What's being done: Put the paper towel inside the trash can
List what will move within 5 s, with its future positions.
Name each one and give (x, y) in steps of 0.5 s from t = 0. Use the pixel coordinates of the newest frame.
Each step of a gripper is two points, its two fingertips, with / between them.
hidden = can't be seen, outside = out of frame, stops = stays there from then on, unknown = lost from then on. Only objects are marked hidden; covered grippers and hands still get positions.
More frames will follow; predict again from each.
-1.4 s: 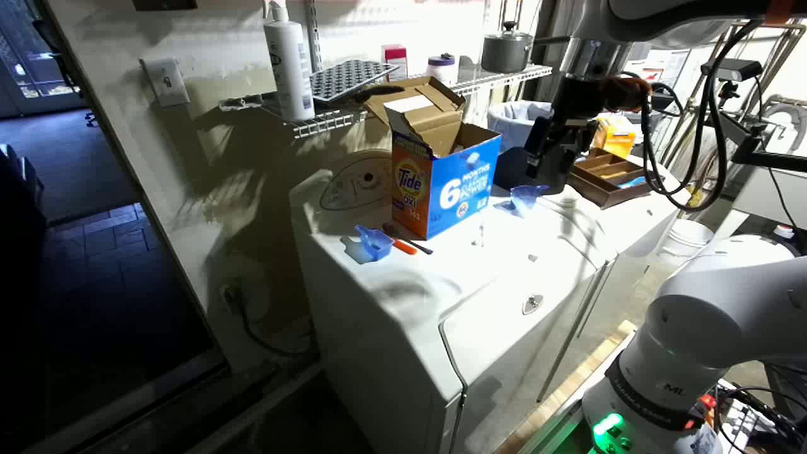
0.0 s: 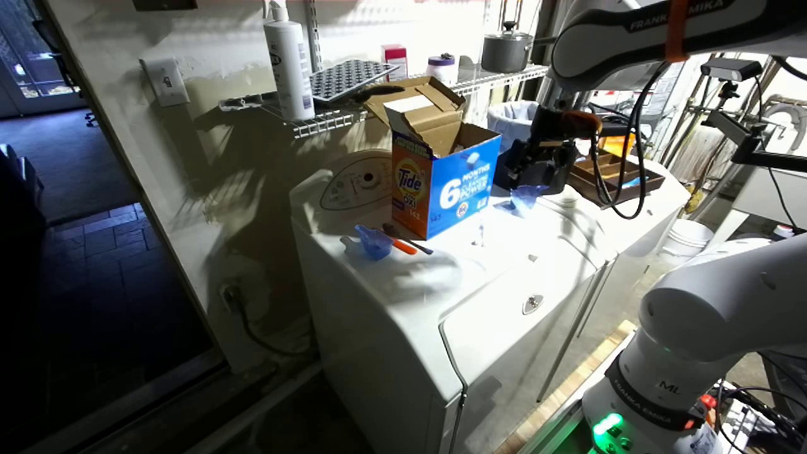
gripper: (545, 184)/(514, 188) (543, 196)/(513, 201) (544, 200)/(514, 204) (541, 200)/(512, 205) (534, 212)/(505, 218) (539, 223)/(509, 229) (538, 220)/(509, 223) (531, 226)/(510, 228) (519, 232)/(513, 232) (516, 227)/(515, 227) (507, 218)/(506, 218)

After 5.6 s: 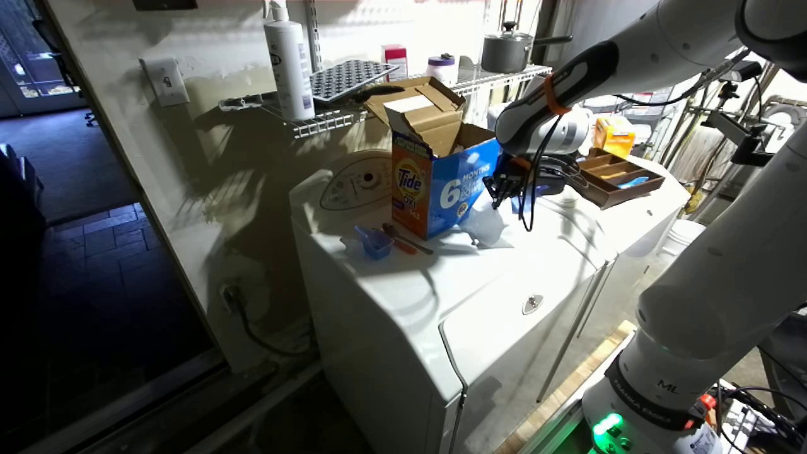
white paper towel: (488, 224) (483, 223) (478, 222) (473, 224) (473, 229) (475, 243) (481, 248) stops
gripper: (495, 208)/(495, 208) (491, 199)/(491, 199) (482, 200)/(481, 200) (475, 204)/(474, 204) (477, 209)/(477, 209) (479, 223)/(479, 223) (482, 233)/(477, 232) (491, 234)/(470, 233) (494, 237)/(465, 236) (493, 242)/(468, 244) (486, 243)/(473, 245)

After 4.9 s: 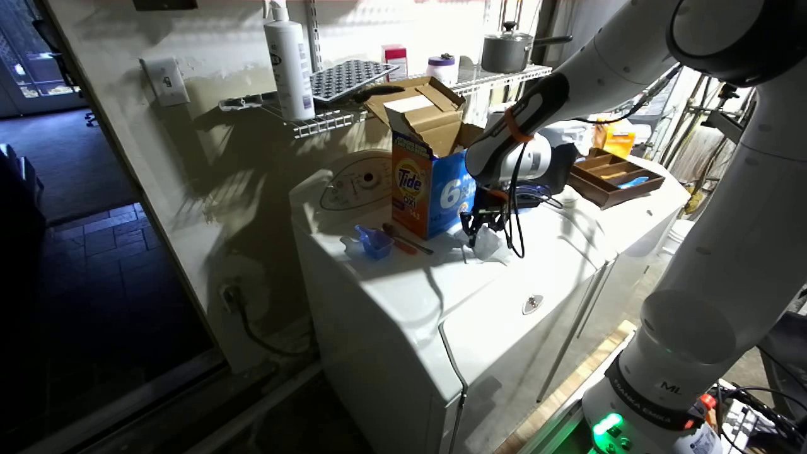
white paper towel: (487, 246) (486, 247) (485, 247) (487, 238) (487, 231) (492, 221) (508, 198) (525, 175) (540, 141) (549, 107) (552, 97)
gripper: (488, 243)/(472, 245) (480, 243)/(478, 244) (479, 243)/(478, 243) (481, 230)/(480, 230) (483, 219)/(482, 219) (483, 216)/(482, 216) (491, 210)/(490, 210) (521, 184)/(519, 184) (543, 141)/(541, 141) (553, 96)/(552, 96) (549, 104)/(547, 104)

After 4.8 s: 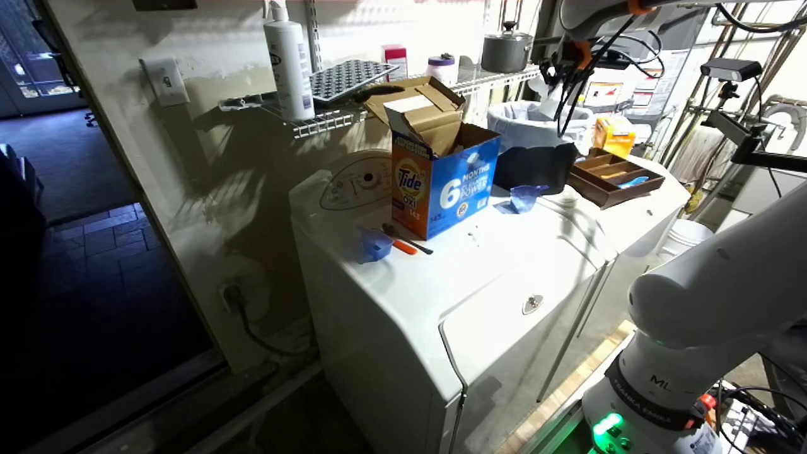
white paper towel: (552, 97) (550, 96) (549, 95) (547, 96) (546, 102) (546, 107) (547, 110) stops
gripper: (552, 96)/(551, 96) (548, 109)/(547, 109) (545, 98)/(544, 97) (550, 96)/(548, 96) (550, 92)/(548, 91) (555, 91)/(541, 88) (561, 92)/(533, 86) (560, 93)/(532, 84) (570, 84)/(541, 75) (581, 75)/(551, 70) (593, 61)/(559, 58)

